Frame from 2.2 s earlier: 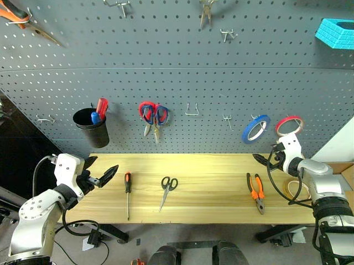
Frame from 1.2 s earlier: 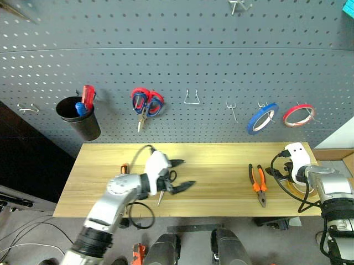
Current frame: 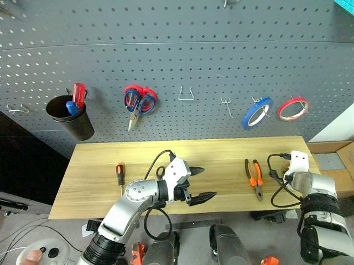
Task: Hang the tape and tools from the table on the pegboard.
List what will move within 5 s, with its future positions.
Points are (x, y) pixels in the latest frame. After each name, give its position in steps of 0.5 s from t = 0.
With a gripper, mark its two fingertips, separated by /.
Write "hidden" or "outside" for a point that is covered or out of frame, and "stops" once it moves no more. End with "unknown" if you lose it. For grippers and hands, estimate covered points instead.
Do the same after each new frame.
yellow tape roll: (294, 173) (296, 173) (257, 135) (227, 114) (214, 111) (209, 111) (214, 112) (219, 111) (222, 108) (221, 107) (224, 108)
orange and black pliers: (255, 179) (255, 179) (248, 175) (246, 174) (248, 176) (249, 177) (249, 178) (250, 177) (250, 175) (239, 166) (203, 101)
black-handled scissors: (162, 181) (162, 181) (157, 183) (156, 184) (157, 184) (158, 183) (159, 183) (159, 182) (159, 178) (158, 178) (161, 177)
black and orange screwdriver: (121, 184) (121, 184) (116, 188) (114, 189) (117, 188) (118, 188) (119, 187) (120, 185) (119, 183) (118, 182) (121, 180)
left gripper: (205, 169)/(217, 193) (203, 156)/(216, 177) (190, 132)/(206, 150) (176, 122)/(195, 137) (165, 129)/(184, 144) (148, 136)/(166, 152) (150, 144)/(166, 160) (156, 158)/(170, 176) (156, 170)/(170, 189) (151, 157)/(167, 175) (133, 131)/(157, 146)
right gripper: (273, 174)/(289, 171) (279, 171)/(286, 169) (244, 146)/(250, 142) (215, 131)/(221, 125) (202, 125)/(207, 120) (197, 124)/(203, 119) (209, 149)/(220, 137) (227, 171)/(244, 160) (242, 178)/(257, 175) (235, 171)/(245, 166) (197, 114)/(212, 101)

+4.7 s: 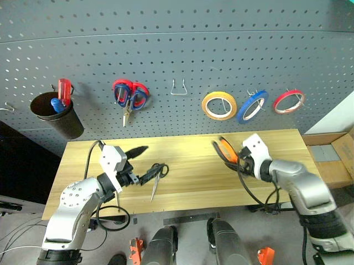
yellow tape roll: (219, 105) (227, 109) (227, 110) (227, 110) (228, 111) (224, 110) (222, 110) (219, 110) (219, 111) (224, 112) (227, 113)
orange and black pliers: (231, 158) (184, 63) (173, 53) (178, 66) (188, 79) (186, 82) (182, 82) (182, 83) (183, 83) (188, 84) (191, 86)
black-handled scissors: (158, 178) (163, 176) (163, 178) (163, 178) (163, 178) (161, 179) (160, 180) (160, 181) (150, 173) (143, 145) (140, 122)
left gripper: (148, 146)/(165, 163) (123, 121)/(152, 135) (129, 123)/(157, 136) (129, 123)/(157, 136) (130, 132)/(156, 144) (124, 158)/(158, 170) (134, 175)/(165, 184) (151, 183)/(164, 185) (146, 178)/(151, 179) (140, 148)/(145, 149) (137, 127)/(142, 128)
right gripper: (226, 163)/(237, 155) (178, 82)/(195, 65) (166, 68)/(184, 54) (171, 79)/(188, 68) (181, 90)/(203, 78) (188, 145)/(204, 125) (187, 185)/(197, 160) (186, 188)/(196, 163) (188, 183)/(197, 159) (173, 162)/(187, 136) (168, 149)/(182, 124)

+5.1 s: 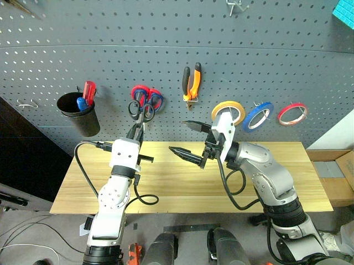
yellow tape roll: (228, 114) (225, 114) (225, 114) (224, 113) (222, 110) (224, 109) (225, 107) (228, 107) (230, 112) (231, 114) (230, 115)
orange and black pliers: (191, 86) (191, 87) (190, 88) (188, 87) (185, 82) (185, 80) (185, 77) (189, 76) (193, 83) (195, 86) (194, 87)
black-handled scissors: (140, 118) (141, 117) (142, 114) (143, 109) (137, 107) (136, 104) (137, 102) (139, 101) (142, 104) (144, 106) (145, 107)
black and orange screwdriver: (124, 183) (124, 184) (123, 184) (122, 185) (119, 183) (119, 181) (118, 180) (112, 146) (71, 88) (30, 43) (69, 64)
left gripper: (137, 123)/(142, 124) (138, 121)/(143, 122) (139, 118)/(145, 119) (129, 131)/(140, 131) (98, 173)/(122, 172) (106, 177)/(121, 177) (115, 178)/(121, 178) (109, 141)/(115, 141) (66, 80)/(75, 79) (15, 19)/(26, 18) (61, 59)/(75, 60)
right gripper: (168, 147)/(181, 122) (168, 144)/(183, 119) (168, 141)/(183, 116) (171, 148)/(185, 124) (176, 170)/(189, 147) (174, 168)/(187, 145) (173, 166)/(186, 143) (166, 150)/(178, 126) (158, 157)/(164, 122) (155, 157)/(161, 121) (153, 152)/(160, 117)

